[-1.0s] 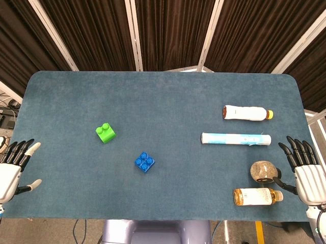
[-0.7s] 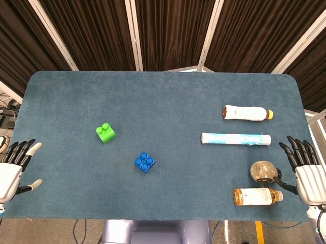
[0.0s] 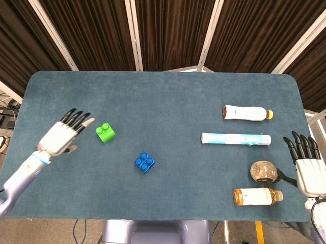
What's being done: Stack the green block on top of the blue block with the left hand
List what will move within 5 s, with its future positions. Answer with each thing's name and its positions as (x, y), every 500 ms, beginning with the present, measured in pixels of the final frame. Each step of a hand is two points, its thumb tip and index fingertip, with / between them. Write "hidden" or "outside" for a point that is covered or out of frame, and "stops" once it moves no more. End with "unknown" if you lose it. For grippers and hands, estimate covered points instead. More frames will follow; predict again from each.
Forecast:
green block: (105, 133) (105, 133) (105, 133) (109, 133) (119, 139) (127, 153) (134, 162) (141, 161) (142, 161) stops
left robot hand: (76, 146)/(94, 119) (93, 143)/(114, 121) (100, 141)/(119, 123) (106, 141)/(121, 125) (117, 148)/(129, 132) (124, 163)/(137, 145) (130, 170)/(145, 154) (137, 169)/(152, 154) (138, 169)/(156, 154) (139, 170)/(159, 154) (139, 169)/(163, 150)
right robot hand: (277, 169)/(284, 137) (284, 169)/(292, 135) (287, 169)/(295, 136) (288, 169)/(296, 135) (287, 169)/(296, 135) (288, 169)/(298, 136) (289, 169)/(299, 136) (291, 169)/(302, 135) stops

